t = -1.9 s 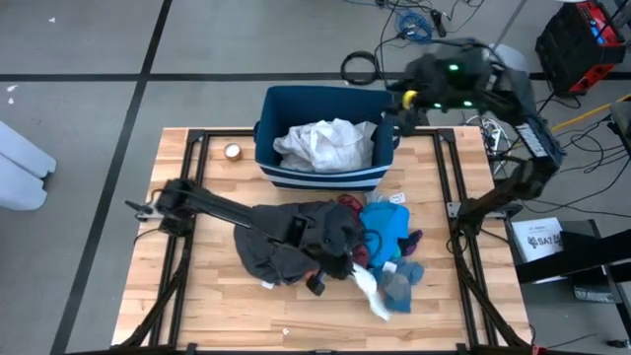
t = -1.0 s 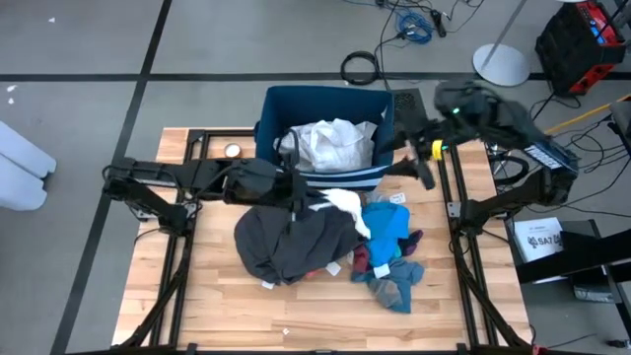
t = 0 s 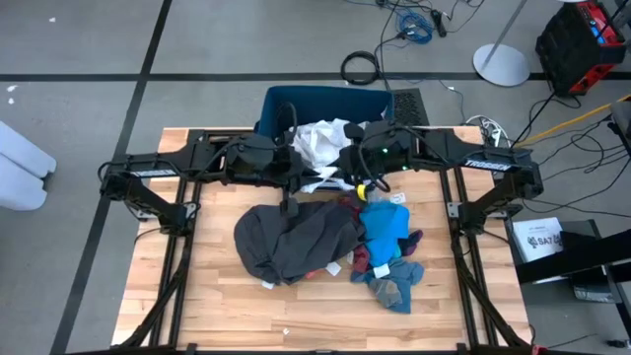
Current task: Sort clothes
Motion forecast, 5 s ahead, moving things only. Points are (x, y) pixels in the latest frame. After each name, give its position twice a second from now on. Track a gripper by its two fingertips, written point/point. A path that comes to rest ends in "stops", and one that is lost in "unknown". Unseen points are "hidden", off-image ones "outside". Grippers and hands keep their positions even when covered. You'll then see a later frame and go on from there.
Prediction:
white sock: (328, 177) (323, 120) (311, 112) (310, 121) (322, 142) stops
robot's left gripper: (322, 174)/(322, 176) (295, 188)/(295, 196) (281, 217)/(281, 225) (281, 217)/(281, 225) (283, 214)/(283, 223) (294, 224)/(294, 232) (304, 251)/(302, 258) (320, 259)/(318, 266) (326, 256)/(323, 263) (338, 261)/(336, 269) (339, 259)/(337, 266)
robot's right gripper: (325, 172)/(325, 169) (333, 110)/(333, 110) (317, 105)/(317, 105) (319, 122)/(321, 116) (339, 118)/(342, 104) (371, 170)/(371, 156) (387, 241)/(388, 229) (392, 274)/(397, 263) (389, 294)/(395, 282) (388, 295)/(393, 286) (384, 299)/(384, 299)

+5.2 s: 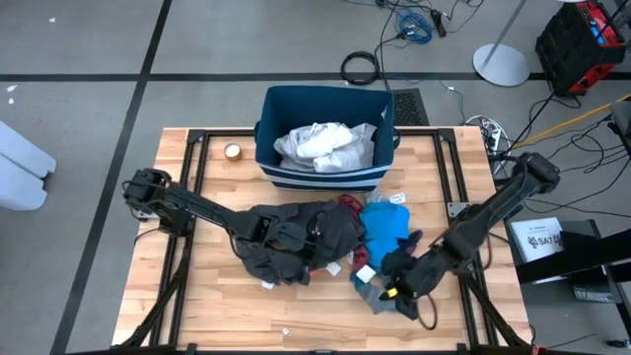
gray sock: (374, 291) (365, 235) (352, 139) (337, 118) (342, 143) stops
dark gray garment: (295, 241) (295, 241) (295, 241) (295, 241) (295, 241) (295, 241) (295, 241) (295, 241) (298, 230) stops
robot's left gripper: (338, 251)/(336, 258) (316, 250)/(314, 257) (320, 266)/(319, 273) (321, 266)/(320, 272) (319, 265)/(317, 272) (321, 265)/(319, 272) (323, 273)/(320, 280) (318, 288)/(314, 295) (316, 263)/(313, 268) (317, 251)/(314, 256) (312, 266)/(311, 268)
robot's right gripper: (381, 298)/(381, 297) (375, 245)/(375, 245) (358, 141)/(358, 141) (340, 122)/(341, 122) (338, 127)/(342, 120) (340, 108)/(347, 97) (359, 195)/(361, 181) (370, 240)/(373, 224) (378, 265)/(382, 250) (375, 266)/(377, 250) (372, 266)/(375, 251)

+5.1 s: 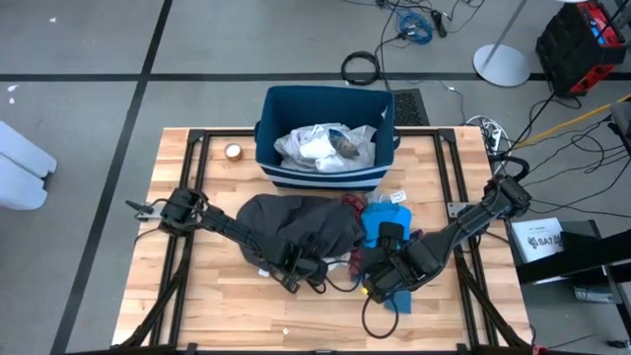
red sock: hidden (324, 265) (321, 262) (318, 262) (321, 260) (330, 246) (331, 206) (331, 167) (332, 137) stops
robot's left gripper: (313, 266)/(312, 267) (322, 270)/(322, 270) (317, 267)/(317, 267) (317, 268)/(317, 268) (320, 257)/(317, 264) (280, 220)/(279, 230) (272, 222)/(272, 232) (293, 232)/(293, 242) (298, 233)/(298, 243) (301, 237)/(300, 248) (301, 237)/(300, 247)
robot's right gripper: (371, 266)/(374, 251) (356, 281)/(357, 265) (333, 267)/(335, 248) (318, 275)/(317, 256) (319, 265)/(319, 265) (332, 245)/(332, 245) (335, 148)/(335, 148) (334, 112)/(335, 111) (334, 118)/(342, 108) (355, 160)/(360, 147) (375, 268)/(377, 254)

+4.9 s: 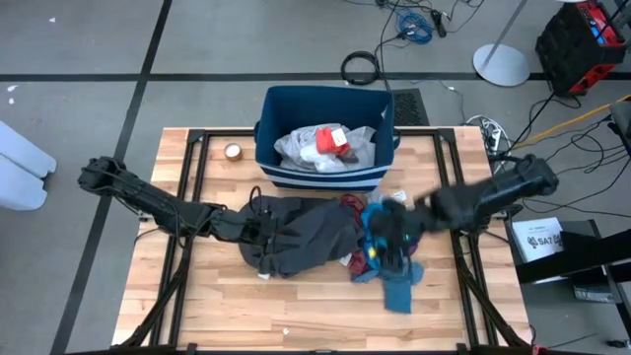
slate blue garment: (393, 282) (393, 282) (393, 282) (379, 291) (365, 300) (341, 279) (329, 194) (330, 117) (330, 129) stops
robot's left gripper: (301, 237)/(300, 247) (302, 236)/(301, 246) (306, 222)/(306, 233) (308, 212)/(308, 223) stops
robot's right gripper: (370, 252)/(372, 237) (394, 284)/(398, 271) (395, 286)/(398, 274) (391, 295)/(393, 288) (376, 300)/(376, 299) (346, 291)/(346, 291) (324, 160)/(324, 159) (332, 110)/(333, 109) (331, 124)/(334, 120) (340, 123)/(346, 114) (362, 154)/(367, 145)

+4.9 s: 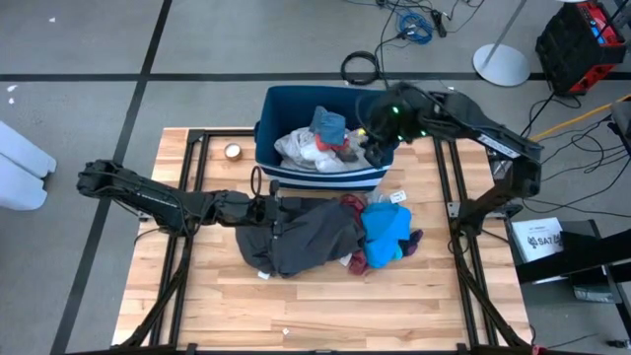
purple and teal sock: (405, 246) (405, 246) hidden hidden hidden hidden hidden (366, 234) (343, 182) (338, 142) (348, 120)
robot's right gripper: (360, 145)/(365, 135) (370, 206)/(373, 195) (394, 253)/(397, 242) (402, 262)/(406, 253) (394, 258)/(398, 250) (399, 261)/(400, 260) (412, 272)/(412, 272) (383, 249)/(383, 249) (346, 189)/(346, 189) (340, 131)/(340, 131) (355, 117)/(356, 116)

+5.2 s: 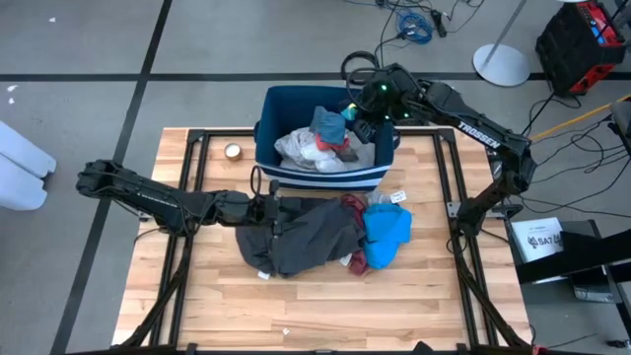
white sock: (319, 150) (319, 150) (319, 150) (322, 166) (325, 182) (328, 198) (328, 198) (328, 198) (328, 198) (326, 193) (322, 182)
red sock: (332, 141) (332, 141) (332, 141) (334, 165) (336, 190) (337, 214) (337, 214) (337, 214) (337, 214) (335, 208) (334, 184)
slate blue garment: (328, 126) (329, 126) (329, 125) (334, 162) (338, 200) (343, 237) (343, 237) (343, 237) (343, 237) (340, 231) (335, 200)
blue striped fabric basket: (326, 138) (326, 138) (326, 138) (330, 152) (334, 166) (338, 180) (338, 180) (338, 180) (338, 180) (337, 177) (345, 150)
large white garment: (325, 147) (325, 147) (325, 147) (328, 156) (330, 165) (332, 175) (332, 175) (332, 175) (332, 175) (331, 170) (345, 161)
robot's right gripper: (356, 117)/(358, 116) (355, 119)/(359, 114) (352, 154)/(355, 148) (361, 217)/(363, 209) (357, 219)/(360, 211) (376, 254)/(378, 245) (383, 256)/(382, 246) (378, 249)/(376, 235) (388, 230)/(389, 219) (385, 221)/(385, 221) (383, 207)/(383, 207)

